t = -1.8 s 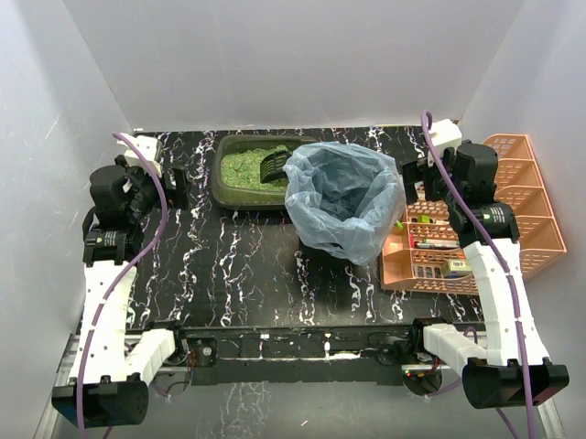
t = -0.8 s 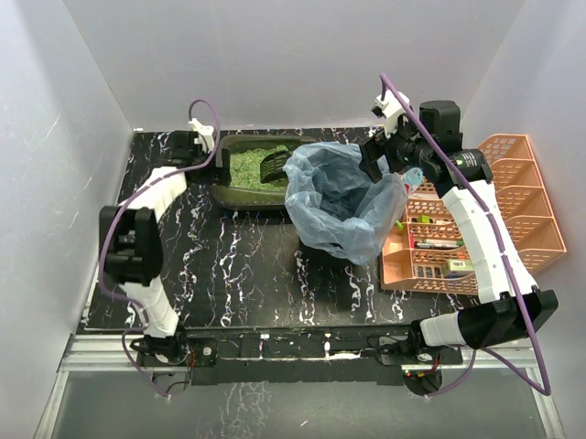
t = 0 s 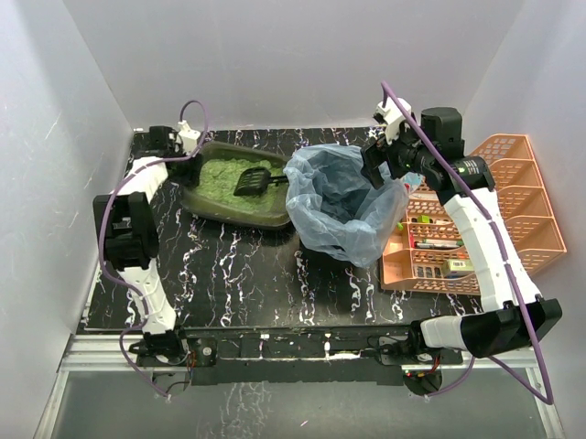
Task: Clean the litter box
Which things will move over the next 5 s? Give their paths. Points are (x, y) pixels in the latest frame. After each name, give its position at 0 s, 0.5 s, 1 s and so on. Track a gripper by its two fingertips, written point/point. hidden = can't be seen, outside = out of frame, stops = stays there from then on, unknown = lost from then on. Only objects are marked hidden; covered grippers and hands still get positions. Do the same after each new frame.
dark litter box with green litter: (238, 185) (225, 200) (232, 211) (237, 213) (237, 212) (237, 212) (237, 212) (237, 212) (235, 211) (231, 208) (228, 207)
black slotted litter scoop: (259, 181) (246, 199) (246, 215) (248, 221) (248, 221) (248, 221) (248, 221) (248, 221) (245, 222) (239, 222) (235, 222)
trash bin with blue bag: (345, 205) (345, 205) (345, 205) (336, 189) (331, 181) stops
robot's left gripper: (185, 181)/(198, 184) (177, 178)/(184, 189) (203, 167)/(206, 181) (226, 158)/(233, 181) (206, 129)/(227, 150) (186, 193)/(215, 199) (190, 211)/(214, 214) (191, 211)/(208, 216) (188, 202)/(201, 209) (189, 193)/(199, 200) (183, 182)/(204, 192)
robot's right gripper: (362, 170)/(390, 148) (356, 176)/(382, 153) (354, 171)/(374, 154) (357, 153)/(366, 147) (355, 144)/(365, 139) (351, 147)/(365, 139) (352, 141)/(364, 135) (348, 142)/(365, 134) (347, 143)/(370, 128) (345, 165)/(366, 145) (342, 174)/(360, 152)

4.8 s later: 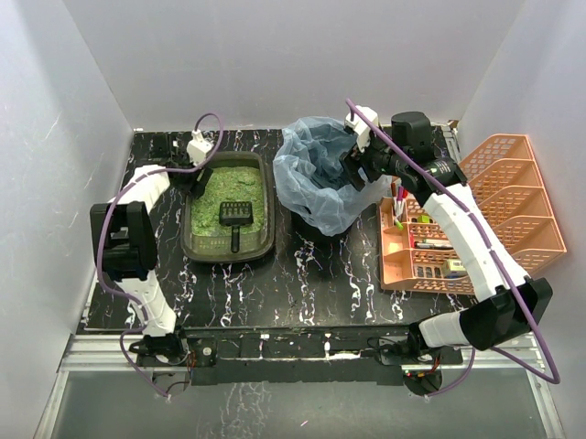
black slotted litter scoop: (235, 222) (235, 222) (235, 222) (235, 222) (234, 223) (234, 224) (233, 225) (229, 221) (218, 212) (217, 206) (221, 207)
robot's left gripper: (187, 183)/(203, 193) (186, 171)/(212, 178) (224, 223)/(246, 231) (227, 232)/(246, 239) (230, 232)/(243, 236) (217, 230)/(233, 234) (220, 232)/(235, 236) (227, 231)/(232, 232) (211, 221)/(217, 222) (212, 217)/(215, 217) (218, 221)/(218, 221)
robot's right gripper: (341, 173)/(359, 152) (345, 171)/(364, 149) (345, 171)/(363, 149) (345, 174)/(363, 151) (345, 177)/(363, 154) (342, 179)/(360, 156) (339, 181)/(357, 157) (340, 180)/(357, 156) (307, 176)/(319, 148) (257, 195)/(257, 166) (247, 184)/(247, 159)

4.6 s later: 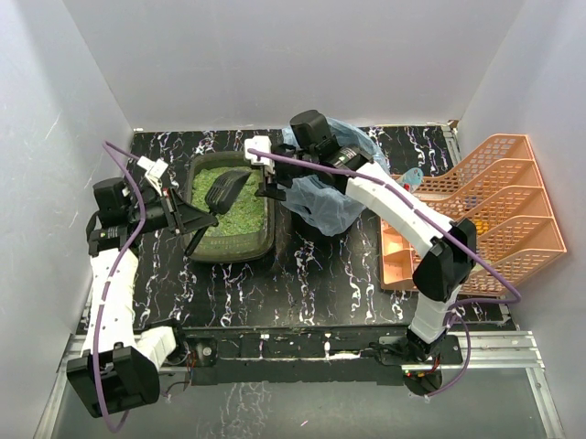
black slotted litter scoop: (220, 206) (221, 208) (222, 209) (219, 208) (225, 207) (227, 193) (224, 189) (222, 189) stops
robot's left gripper: (215, 218)/(217, 218) (218, 221)/(217, 221) (218, 222)/(217, 222) (218, 223)/(217, 223) (219, 222)/(218, 220) (195, 198)/(213, 205) (169, 198)/(195, 220) (174, 193)/(193, 221) (194, 198)/(202, 214) (194, 198)/(199, 208) (191, 200)/(198, 211)
robot's right gripper: (254, 194)/(253, 166) (248, 181)/(248, 157) (243, 185)/(241, 167) (238, 177)/(238, 173) (244, 179)/(244, 176) (250, 168)/(251, 166) (249, 171)/(250, 170) stops

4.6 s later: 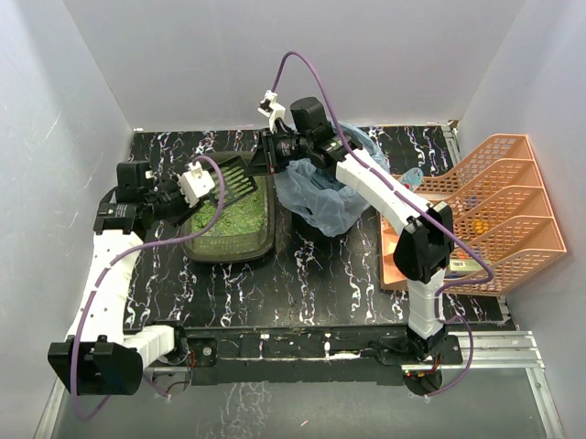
black slotted litter scoop: (221, 189) (218, 187) (214, 184) (209, 184) (213, 194) (222, 206) (224, 211) (223, 211) (227, 204) (228, 202) (224, 205)
trash bin with blue bag: (331, 177) (336, 177) (341, 176) (347, 174) stops
robot's left gripper: (194, 199)/(199, 208) (192, 200)/(198, 209) (193, 202)/(197, 208) (180, 207)/(186, 212) (199, 223)/(205, 225) (209, 232)/(215, 233) (206, 237)/(212, 238) (208, 230)/(213, 231) (212, 225)/(218, 225) (218, 224)/(223, 224) (212, 230)/(218, 231)
robot's right gripper: (243, 173)/(245, 173) (245, 172)/(246, 172) (243, 172)/(247, 170) (252, 159)/(265, 151) (271, 127)/(281, 117) (332, 116)/(344, 109) (333, 127)/(345, 121) (332, 133)/(343, 128) (331, 134)/(342, 130) (331, 139)/(341, 135) (331, 140)/(341, 136)

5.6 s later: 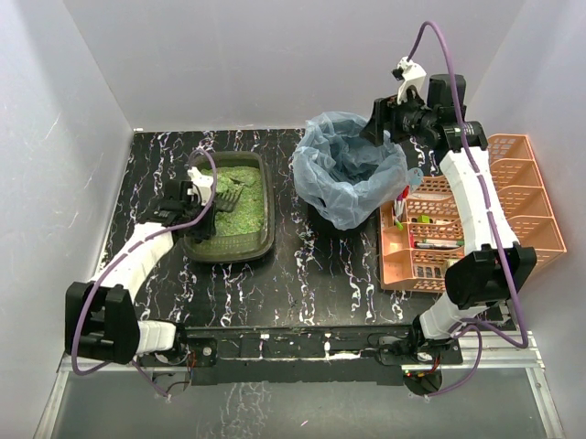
black slotted litter scoop: (220, 205) (219, 198) (226, 198) (216, 197) (212, 197) (208, 195) (204, 179) (214, 156) (234, 136) (270, 137) (294, 132)
trash bin with blue bag: (350, 172) (350, 172) (350, 172) (333, 177) (332, 177) (329, 178) (324, 180) stops
green litter clump: (223, 187) (220, 182) (228, 184) (217, 187) (213, 187) (212, 185) (211, 168) (222, 147) (242, 127) (277, 129) hidden
robot's left gripper: (210, 231)/(216, 232) (209, 228)/(215, 229) (212, 227)/(218, 229) (206, 228)/(211, 230) (205, 231)/(211, 232) (197, 226)/(203, 227) (196, 214)/(202, 216) (197, 186)/(203, 188) (214, 170)/(220, 173) (244, 164)/(250, 168) (259, 160)/(264, 166)
robot's right gripper: (361, 133)/(383, 125) (372, 143)/(397, 134) (374, 148)/(396, 140) (362, 156)/(373, 151) (357, 158)/(368, 154) (354, 159)/(364, 155) (344, 160)/(357, 155) (346, 151)/(363, 143) (348, 151)/(365, 142) (355, 154)/(375, 144) (376, 157)/(397, 148)

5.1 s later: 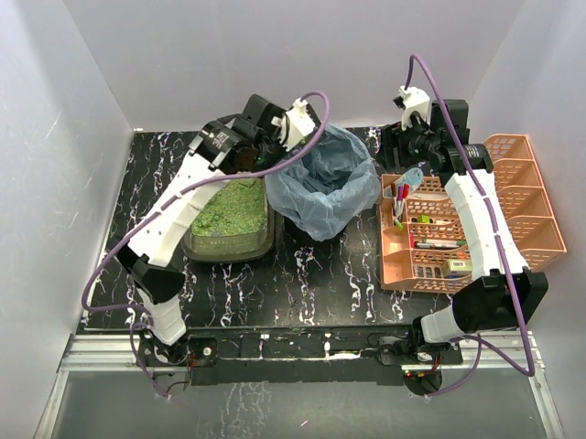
black slotted litter scoop: (297, 132) (303, 136) (310, 141) (316, 138) (315, 137) (311, 138) (281, 165) (252, 193) (228, 215) (231, 205) (233, 200)
green litter clump: hidden hidden (316, 148) (321, 144) (323, 168) hidden hidden hidden hidden hidden hidden
robot's left gripper: (261, 158)/(266, 164) (268, 155)/(271, 162) (269, 145)/(270, 152) (276, 139)/(275, 145) (274, 136)/(273, 142) (276, 128)/(277, 134) (226, 159)/(232, 164) (202, 228)/(208, 231) (209, 241)/(215, 243) (214, 229)/(219, 230) (219, 224)/(224, 225)

